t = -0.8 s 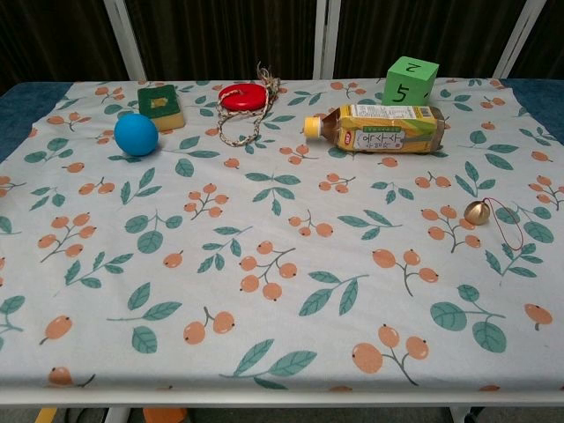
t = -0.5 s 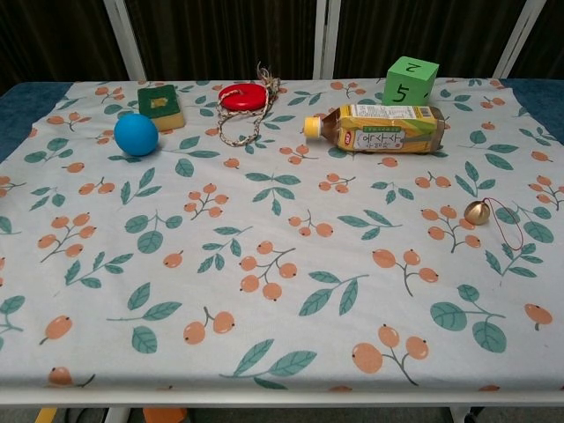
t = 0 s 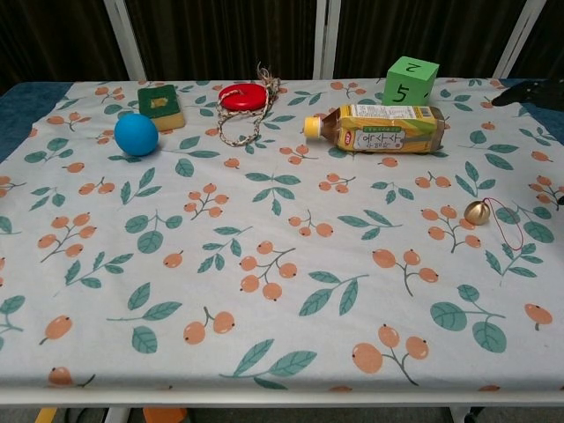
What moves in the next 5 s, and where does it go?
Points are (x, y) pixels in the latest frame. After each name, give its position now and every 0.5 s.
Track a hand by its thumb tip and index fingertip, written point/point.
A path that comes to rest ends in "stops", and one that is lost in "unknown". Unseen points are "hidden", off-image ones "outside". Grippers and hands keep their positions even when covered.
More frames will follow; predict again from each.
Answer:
small brass bell with red string: (478, 212) (478, 212) (478, 212) (478, 212) (478, 212) (478, 212) (478, 212) (477, 212) (486, 175) (510, 90) (545, 80)
black and silver robot hand: (559, 202)/(493, 102) (509, 210)/(447, 126) (504, 211)/(457, 155) (497, 212)/(464, 182) (490, 210)/(468, 191) (486, 204)/(474, 195) (487, 206)/(479, 199) (485, 205)/(480, 199) (497, 167)/(494, 162) (528, 79)/(524, 73) (562, 71)/(560, 64)

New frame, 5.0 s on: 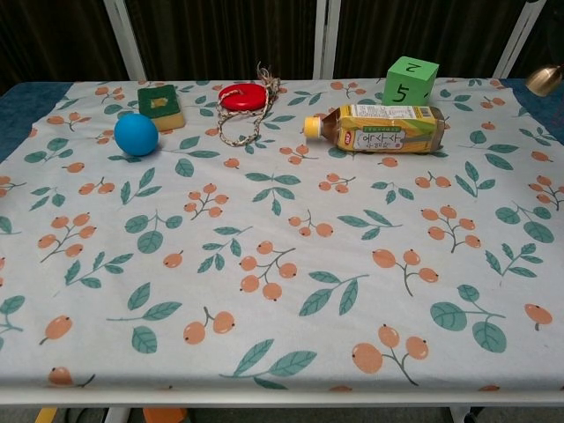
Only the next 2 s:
small brass bell with red string: (545, 80) (532, 111) (510, 181) (477, 205) (480, 213)
black and silver robot hand: (562, 71)/(560, 64) (553, 101)/(548, 96) (524, 172)/(520, 167) (489, 197)/(485, 192) (497, 208)/(464, 182)

